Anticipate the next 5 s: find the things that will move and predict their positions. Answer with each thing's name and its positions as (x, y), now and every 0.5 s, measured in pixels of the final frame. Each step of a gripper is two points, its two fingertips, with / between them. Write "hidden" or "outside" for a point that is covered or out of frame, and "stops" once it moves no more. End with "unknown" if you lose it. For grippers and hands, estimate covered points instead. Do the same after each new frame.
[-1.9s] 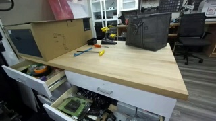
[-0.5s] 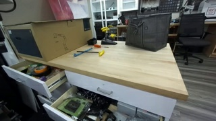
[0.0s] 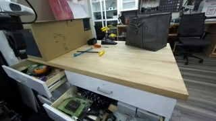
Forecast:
gripper: (25, 58)/(19, 56) (49, 66)/(43, 62) (68, 79)/(64, 74) (73, 88)/(72, 82) (73, 95)/(69, 89) (75, 102)/(73, 93) (82, 112)/(85, 98) (91, 105)/(95, 90) (100, 101)/(104, 87) (101, 103)/(104, 90) (100, 104)/(103, 92)

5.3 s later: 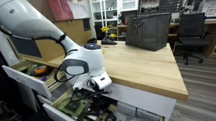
gripper: (100, 104)/(103, 92) (101, 104)/(103, 92) (102, 104)/(103, 91) (100, 103)/(101, 90) (100, 105)/(102, 92) (99, 106)/(102, 92) (98, 105)/(102, 92) (97, 105)/(102, 93) (97, 106)/(102, 93) (95, 109)/(100, 95) (96, 109)/(100, 95)

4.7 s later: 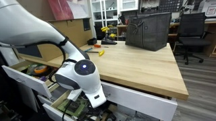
gripper: (95, 109)/(100, 95) (96, 108)/(100, 94) (96, 105)/(100, 92) (96, 105)/(100, 92) (95, 105)/(100, 92) (94, 104)/(100, 92) (94, 104)/(100, 91) (87, 97)/(89, 84) (80, 94)/(82, 81) (82, 90)/(86, 77) (94, 82)/(99, 70)

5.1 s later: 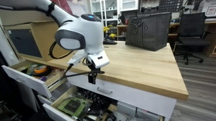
gripper: (95, 83)/(99, 72) (98, 92)/(101, 80) (102, 100)/(104, 89) (98, 108)/(100, 97) (98, 114)/(99, 101) outside/(95, 118) (94, 118)/(96, 100) (97, 115)/(98, 97) (98, 120)/(100, 101) stops

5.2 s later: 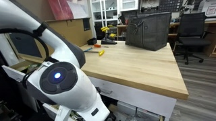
gripper: (98, 120)/(100, 101) (98, 120)/(100, 101) (98, 120)/(100, 101) (98, 120)/(100, 101) (98, 120)/(100, 101) (98, 120)/(100, 101) outside/(100, 101) (100, 119)/(102, 100) (106, 113)/(107, 95) (106, 108)/(107, 92) (105, 107)/(108, 91)

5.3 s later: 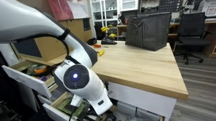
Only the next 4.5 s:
wide white drawer with metal handle: (118, 93) (118, 93) (118, 93) (118, 93) (118, 93) (118, 93) (118, 93) (117, 95) (115, 98) (111, 102)
gripper: (104, 107)/(107, 91) (104, 105)/(108, 90) (102, 104)/(106, 90) (100, 106)/(104, 93) (100, 107)/(103, 93) (99, 107)/(103, 93) (96, 106)/(101, 93) (93, 108)/(98, 94) (90, 112)/(95, 98) outside/(88, 107)

